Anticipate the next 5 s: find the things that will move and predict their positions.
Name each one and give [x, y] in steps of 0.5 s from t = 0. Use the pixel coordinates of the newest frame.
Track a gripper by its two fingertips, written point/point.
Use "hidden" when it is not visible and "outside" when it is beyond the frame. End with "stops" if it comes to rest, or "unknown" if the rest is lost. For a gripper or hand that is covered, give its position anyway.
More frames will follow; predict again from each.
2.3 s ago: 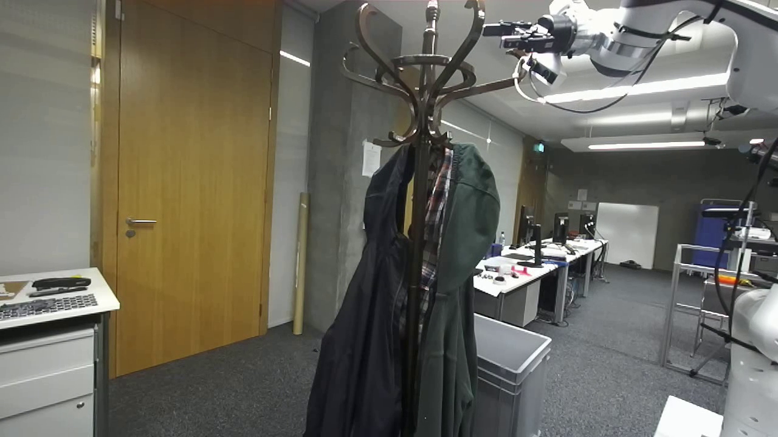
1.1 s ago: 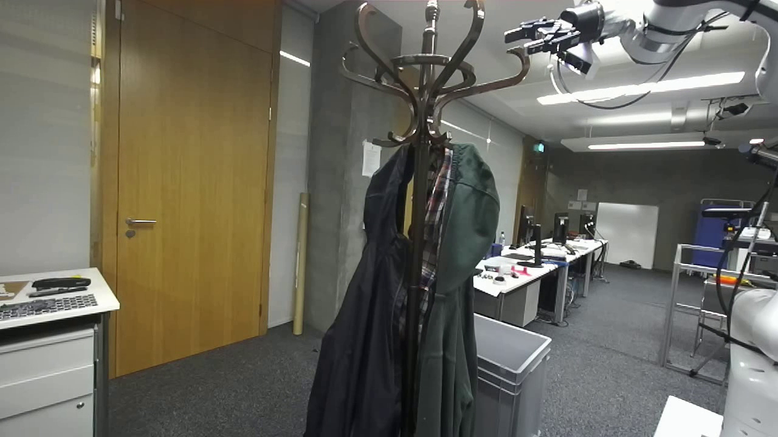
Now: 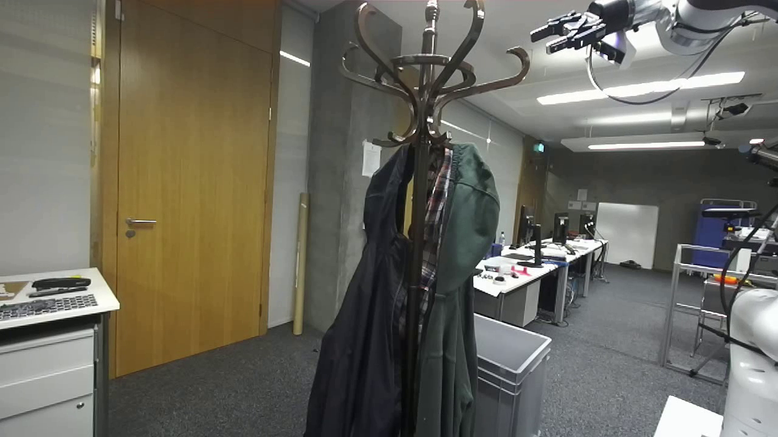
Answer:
gripper: [531, 39]/[545, 50] [545, 42]/[557, 50] [546, 52]/[555, 57] [546, 54]/[553, 58] [546, 53]/[554, 58] [546, 55]/[553, 61] [553, 65]/[558, 71] [558, 79]/[563, 85] [557, 82]/[562, 88] [557, 86]/[565, 92] [559, 90]/[570, 96]

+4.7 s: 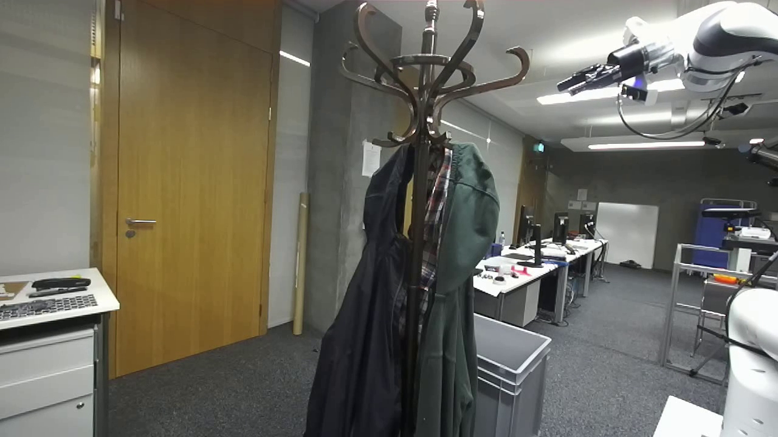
gripper: [558, 88]/[568, 94] [559, 92]/[569, 98] [551, 114]/[557, 117] [547, 119]/[551, 119] [547, 119]/[551, 119] [543, 132]/[547, 134] [541, 145]/[545, 146] [540, 147]/[544, 148] [537, 158]/[541, 162] [534, 162]/[539, 167] [533, 162]/[537, 167]

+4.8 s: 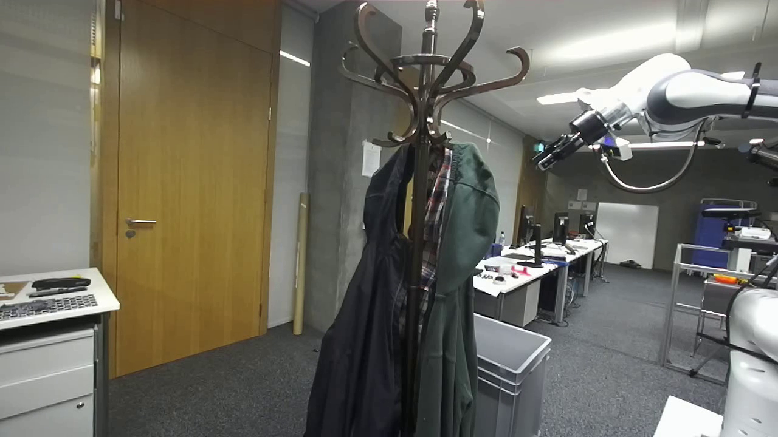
gripper: [534, 162]/[539, 167] [527, 163]/[530, 168] [525, 165]/[528, 170] [523, 162]/[526, 167] [521, 160]/[522, 165] [517, 162]/[518, 167] [513, 160]/[513, 165] [513, 160]/[513, 166] [507, 167]/[508, 173] [496, 173]/[497, 181] [491, 160]/[490, 168]

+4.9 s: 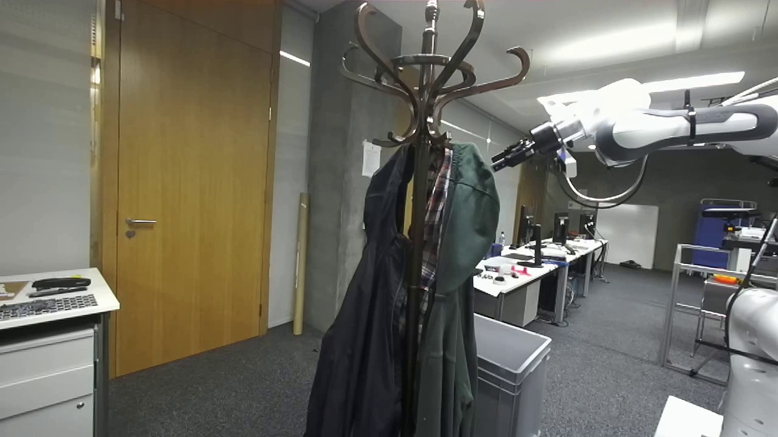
green hooded jacket: [456, 294] [456, 294] [463, 293] [479, 290] [498, 288] [510, 290] [529, 291] [536, 295] [535, 296] [534, 301] [532, 307]
gripper: [493, 161]/[491, 169] [481, 167]/[479, 175] [478, 159]/[477, 162] [496, 138]/[495, 138] [517, 127]/[517, 127] [533, 128]/[532, 128] [553, 127]/[552, 127] [552, 134]/[552, 134] [553, 134]/[552, 134] [551, 138]/[551, 139] [555, 151]/[554, 152]

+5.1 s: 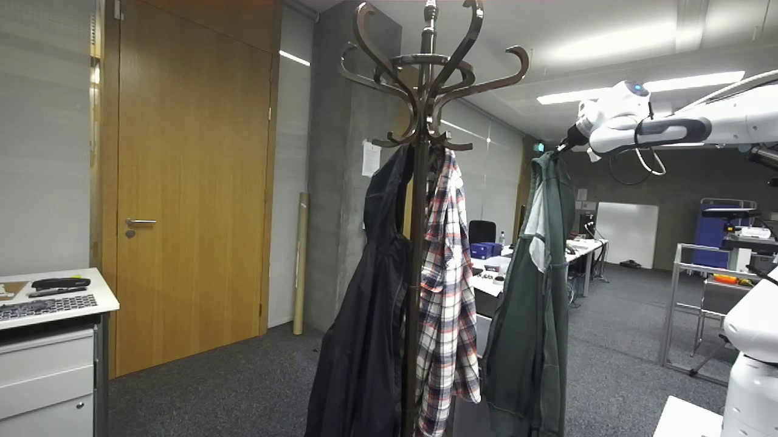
green hooded jacket: [531, 308] [529, 314] [528, 317] [528, 320] [527, 324] [525, 327] [523, 329] [520, 330] [518, 332] [515, 334] [512, 336]
gripper: [554, 155]/[553, 156] [544, 167]/[543, 167] [539, 175]/[538, 176] [538, 177]/[537, 178] [534, 185]/[533, 185] [527, 199]/[526, 199] [517, 205]/[516, 205] [506, 200]/[505, 200] [504, 205]/[503, 205] [486, 207]/[486, 208] [474, 207]/[472, 207]

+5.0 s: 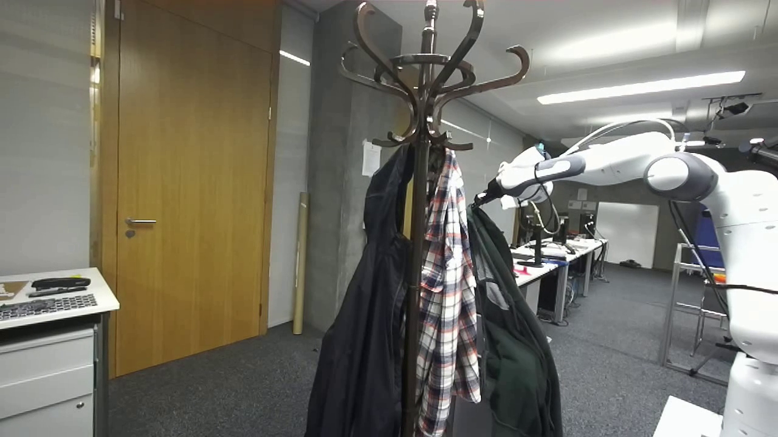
green hooded jacket: [512, 336] [515, 395] stops
gripper: [474, 207]/[472, 207] [477, 205]/[467, 206] [482, 199]/[469, 201] [481, 202]/[467, 204] [476, 221]/[464, 223] [495, 244]/[488, 249] [498, 249]/[492, 254] [501, 259]/[491, 265] [516, 286]/[501, 291] [518, 292]/[502, 296] [519, 302]/[502, 306]

